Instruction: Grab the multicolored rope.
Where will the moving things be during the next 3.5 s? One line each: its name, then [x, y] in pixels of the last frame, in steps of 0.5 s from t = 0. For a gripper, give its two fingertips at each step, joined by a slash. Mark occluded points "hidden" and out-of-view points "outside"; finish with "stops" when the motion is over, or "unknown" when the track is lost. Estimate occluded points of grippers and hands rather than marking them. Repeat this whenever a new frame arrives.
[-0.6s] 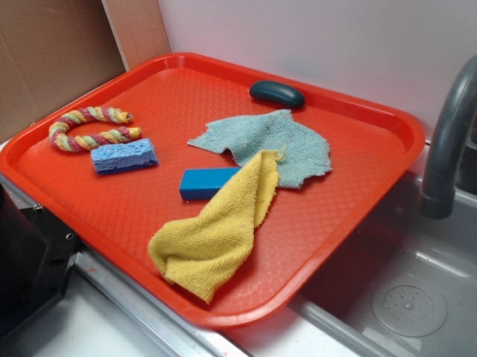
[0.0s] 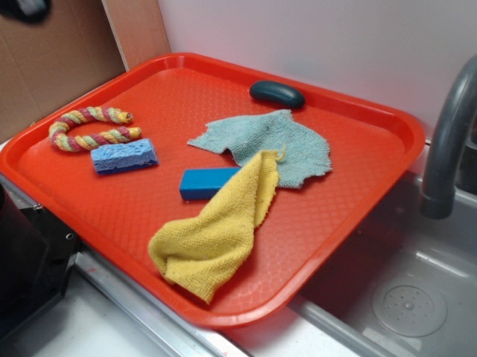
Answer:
multicolored rope: [92, 129] [92, 129] [92, 129] [95, 129] [99, 127] [116, 112] [110, 86] [104, 60]
blue sponge: [124, 156] [124, 156] [124, 156] [124, 156] [124, 156] [124, 159] [123, 171] [121, 183]
robot's right gripper: outside/[31, 24] [37, 72]/[97, 64] [34, 100]/[94, 86] [32, 148]/[86, 130] [50, 150]/[98, 135] [69, 144]/[96, 136] [59, 102]/[82, 96] [66, 33]/[88, 30]

